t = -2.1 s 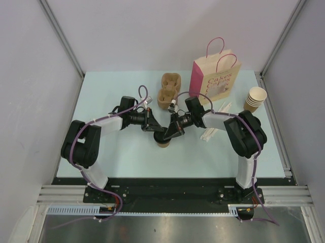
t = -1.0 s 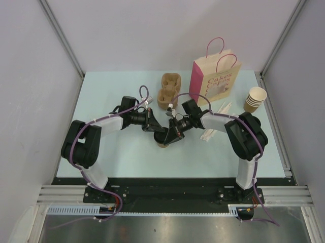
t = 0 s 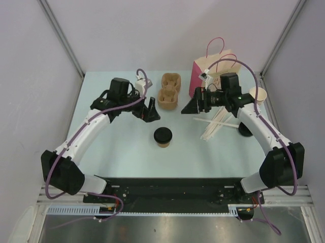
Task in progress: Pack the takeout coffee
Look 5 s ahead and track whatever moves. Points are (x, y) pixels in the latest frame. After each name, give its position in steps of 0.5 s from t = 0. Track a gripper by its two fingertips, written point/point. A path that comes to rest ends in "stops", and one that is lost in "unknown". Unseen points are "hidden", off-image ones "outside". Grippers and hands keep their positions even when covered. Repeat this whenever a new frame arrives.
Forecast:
paper coffee cup with black lid: (163, 138) (163, 138) (163, 138) (163, 138) (163, 138) (141, 118) (119, 103) (116, 106) stops
robot's left gripper: (149, 110)/(160, 118) (156, 125)/(166, 136) (158, 128)/(168, 140) (160, 129)/(169, 140) (160, 129)/(168, 139) (141, 113)/(151, 122) (106, 92)/(118, 96) (111, 100)/(122, 104) (111, 100)/(123, 104) (109, 89)/(123, 94) (144, 62)/(154, 66)
robot's right gripper: (181, 112)/(189, 111) (191, 111)/(200, 109) (191, 112)/(201, 110) (192, 111)/(202, 109) (192, 111)/(202, 109) (192, 110)/(202, 109) (189, 107)/(199, 106) (189, 108)/(199, 106) (188, 107)/(198, 106) (188, 107)/(198, 105) (190, 102)/(202, 99)

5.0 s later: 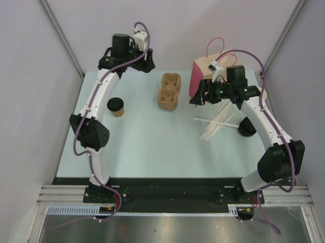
brown pulp cup carrier: (169, 89) (169, 89) (169, 89) (170, 88) (170, 87) (170, 85) (167, 81) (165, 77) (164, 75) (165, 76) (166, 77)
brown pulp cup carrier: (169, 90) (169, 90) (169, 90) (170, 89) (170, 88) (170, 87) (168, 82) (165, 78) (165, 76) (166, 77) (167, 78)
robot's left gripper: (145, 62)/(154, 66) (161, 81)/(164, 82) (161, 85)/(165, 86) (161, 87)/(164, 88) (164, 88)/(164, 88) (165, 84)/(165, 84) (166, 81)/(166, 81) (156, 78)/(156, 78) stops
robot's right gripper: (190, 102)/(202, 99) (187, 100)/(199, 97) (186, 100)/(199, 97) (186, 101)/(198, 98) (186, 101)/(198, 98) (186, 101)/(198, 98) (182, 95)/(194, 91) (182, 81)/(192, 79) (177, 75)/(183, 75) (177, 68)/(180, 68) (177, 68)/(180, 68)

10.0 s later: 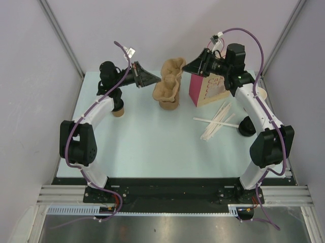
brown pulp cup carrier: (169, 79) (169, 79) (169, 80) (169, 80) (170, 81) (171, 83) (172, 85) (173, 89) (170, 90) stops
brown pulp cup carrier: (170, 80) (170, 80) (170, 81) (170, 81) (170, 82) (172, 84) (172, 85) (174, 89) (171, 91) stops
robot's left gripper: (161, 79)/(161, 79) (161, 79)/(161, 79) (161, 80)/(161, 80) (161, 80)/(161, 80) (162, 80)/(162, 80) (164, 83)/(164, 83) (164, 85)/(164, 85) (159, 83)/(163, 84) (169, 82)/(174, 86) (171, 81)/(175, 84) (173, 83)/(175, 83)
robot's right gripper: (183, 68)/(185, 69) (183, 68)/(185, 69) (183, 68)/(186, 70) (185, 69)/(186, 70) (184, 70)/(186, 70) (184, 70)/(185, 71) (183, 73)/(183, 73) (182, 77)/(182, 77) (177, 78)/(177, 78) (175, 79)/(175, 79) (174, 79)/(174, 79)

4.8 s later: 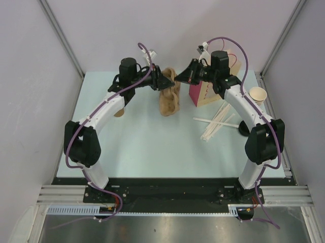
brown pulp cup carrier: (169, 91) (169, 89) (162, 84) (155, 78) (155, 72) (159, 67) (159, 71) (161, 76) (164, 77) (132, 82) (98, 117)
brown pulp cup carrier: (170, 92) (171, 90) (167, 85) (162, 80) (160, 79) (161, 80) (165, 79) (171, 81) (181, 102) (184, 111) (184, 111)
robot's left gripper: (172, 82)/(175, 83) (173, 83)/(173, 83) (162, 77)/(162, 77) (153, 74)/(153, 74) (154, 68)/(154, 68) (154, 63)/(154, 63) (154, 63)/(154, 63) (159, 72)/(159, 72) (160, 71)/(160, 71) (138, 77)/(138, 77) (90, 109)/(90, 109)
robot's right gripper: (174, 79)/(174, 79) (175, 78)/(175, 78) (175, 74)/(175, 74) (173, 72)/(173, 72) (174, 75)/(174, 75) (175, 77)/(175, 77) (177, 72)/(185, 72) (182, 74)/(192, 78) (181, 81)/(187, 83) (180, 94)/(188, 92) (175, 110)/(184, 105)

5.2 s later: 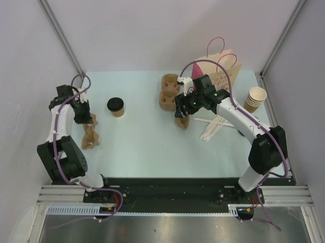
brown pulp cup carrier: (184, 111) (184, 111) (184, 111) (184, 111) (184, 111) (163, 96) (167, 86) stops
robot's left gripper: (92, 122)/(92, 122) (91, 129)/(100, 126) (86, 115)/(101, 111) (93, 110)/(107, 107) (93, 107)/(107, 104) (93, 102)/(107, 98) (92, 101)/(106, 97) (92, 101)/(107, 97) (92, 101)/(106, 98) (93, 101)/(107, 98) (95, 102)/(109, 98)
robot's right gripper: (175, 116)/(184, 110) (179, 125)/(188, 118) (179, 125)/(188, 118) (178, 126)/(184, 122) (181, 123)/(181, 123) (175, 106)/(175, 106) (177, 95)/(177, 95) (179, 88)/(179, 88) (168, 100)/(172, 90) (174, 95)/(179, 80) (179, 100)/(179, 87)

